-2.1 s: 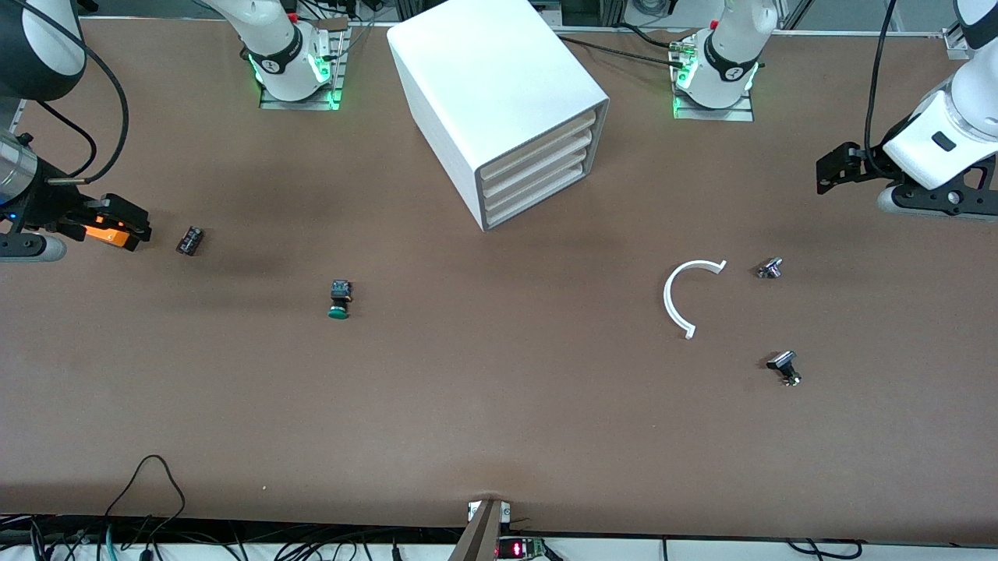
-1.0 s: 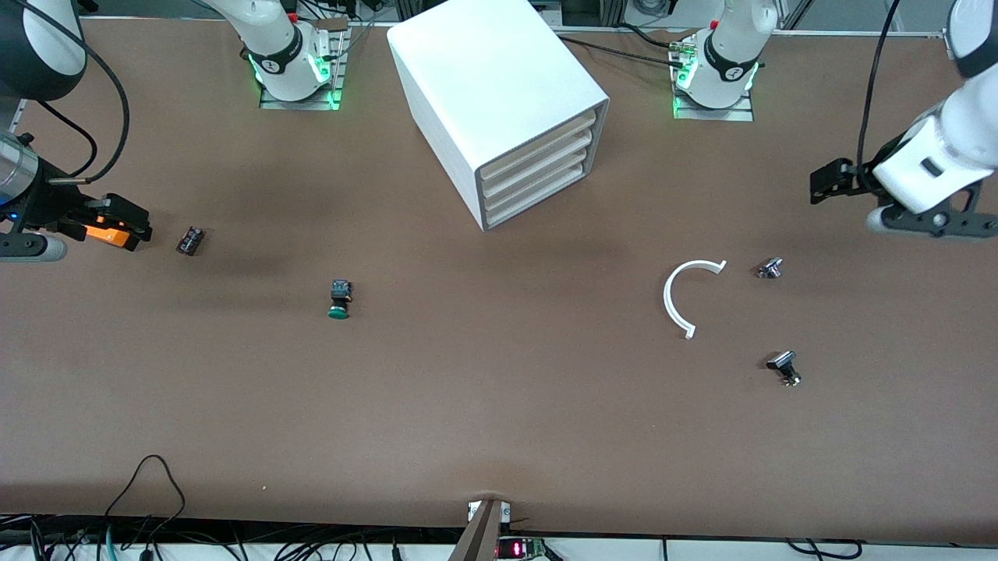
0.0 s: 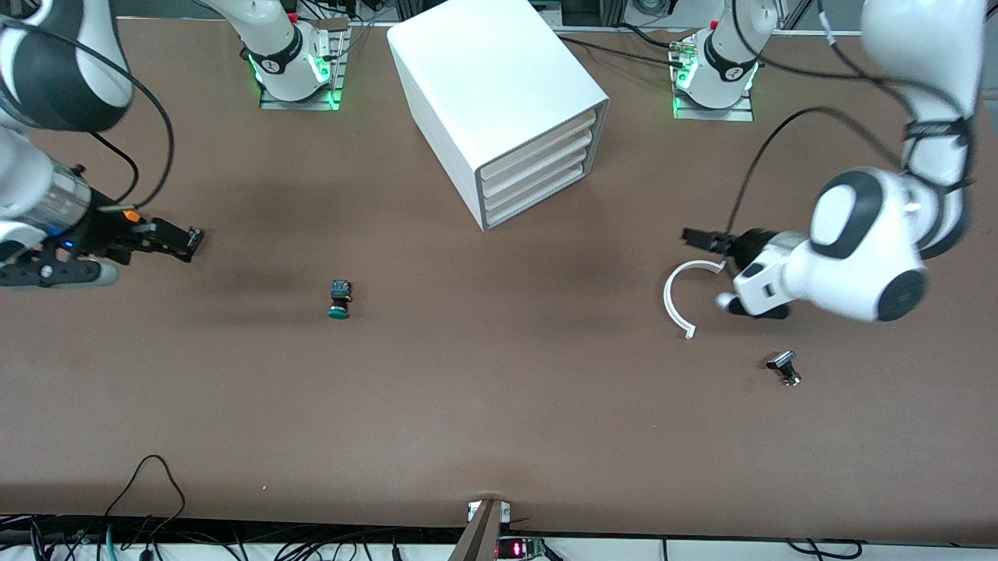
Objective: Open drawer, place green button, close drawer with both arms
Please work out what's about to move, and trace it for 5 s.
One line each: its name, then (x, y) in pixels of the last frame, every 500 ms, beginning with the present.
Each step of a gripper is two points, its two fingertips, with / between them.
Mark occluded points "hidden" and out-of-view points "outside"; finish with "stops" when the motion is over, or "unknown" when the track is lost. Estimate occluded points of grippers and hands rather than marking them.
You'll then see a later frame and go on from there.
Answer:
green push button: (340, 299) (340, 299) (340, 299) (340, 299) (340, 299) (340, 299) (340, 299) (347, 301) (395, 299) (486, 279) (556, 222)
white drawer: (513, 156) (513, 156) (513, 156) (513, 156) (523, 168) (539, 188) (549, 201) stops
robot's left gripper: (687, 232)/(725, 239) (585, 221)/(613, 224) (552, 180)/(578, 182) (537, 169)/(563, 170) (541, 175)/(557, 176) (584, 230)/(598, 230) (611, 267)/(644, 274) (725, 285)/(768, 296) (819, 186)/(879, 198) (828, 187)/(891, 193) (830, 193)/(893, 198)
robot's right gripper: (129, 259)/(186, 257) (191, 292)/(244, 286) (263, 325)/(311, 315) (321, 327)/(365, 321) (306, 311)/(348, 310) (311, 291)/(351, 296) (322, 291)/(357, 295) (338, 295)/(355, 297) (367, 317)/(385, 315) (478, 280)/(496, 268) (550, 230)/(558, 213)

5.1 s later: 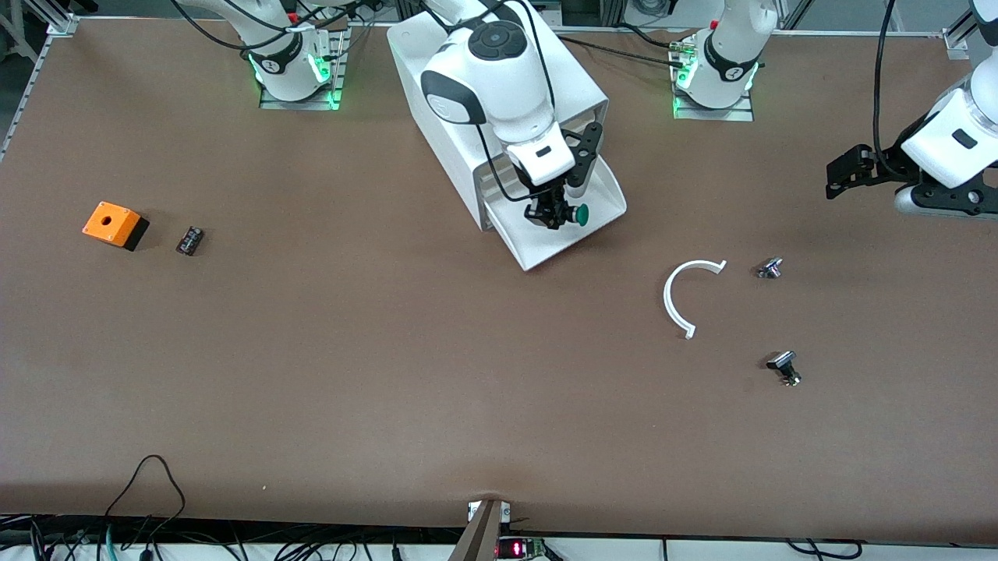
robot's left gripper: (830, 194)/(893, 199) (832, 195)/(895, 200) (832, 196)/(895, 200) (832, 195)/(895, 199) (825, 201)/(889, 205) (824, 206)/(888, 210) (824, 208)/(887, 212) (824, 208)/(887, 212) (823, 205)/(887, 210) (803, 213)/(863, 219) (780, 220)/(836, 222)
robot's right gripper: (554, 228)/(560, 212) (549, 229)/(549, 214) (546, 227)/(543, 212) (553, 224)/(549, 210) (553, 225)/(548, 211) (554, 223)/(550, 208) (555, 223)/(551, 209) (554, 227)/(550, 213) (563, 235)/(556, 202) (561, 221)/(565, 182) (475, 241)/(511, 207)

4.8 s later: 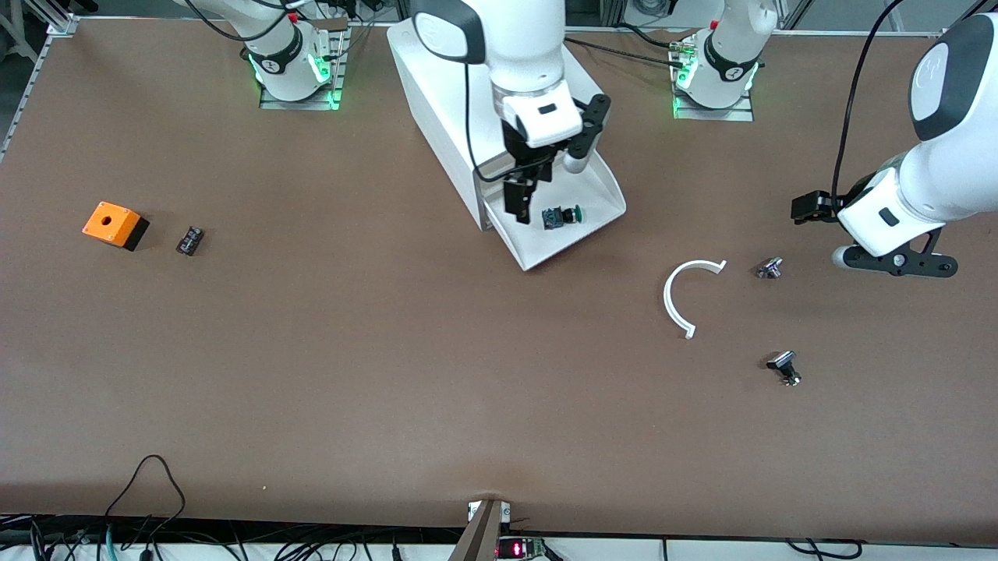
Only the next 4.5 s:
white drawer: (549, 201) (549, 201) (549, 201) (540, 190) (526, 171) (514, 157) stops
robot's left gripper: (798, 218)/(858, 224) (717, 253)/(768, 246) (609, 289)/(650, 273) (582, 267)/(618, 251) (557, 233)/(594, 220) (530, 194)/(568, 184) (600, 269)/(635, 252) (780, 240)/(828, 235) (830, 194)/(890, 190) (825, 204)/(884, 200)
robot's right gripper: (523, 222)/(544, 184) (395, 268)/(448, 248) (283, 292)/(337, 303) (137, 294)/(189, 311) (80, 282)/(134, 296) (93, 241)/(145, 252) (86, 233)/(139, 244) (85, 230)/(140, 238) (86, 222)/(142, 227) (86, 223)/(142, 227)

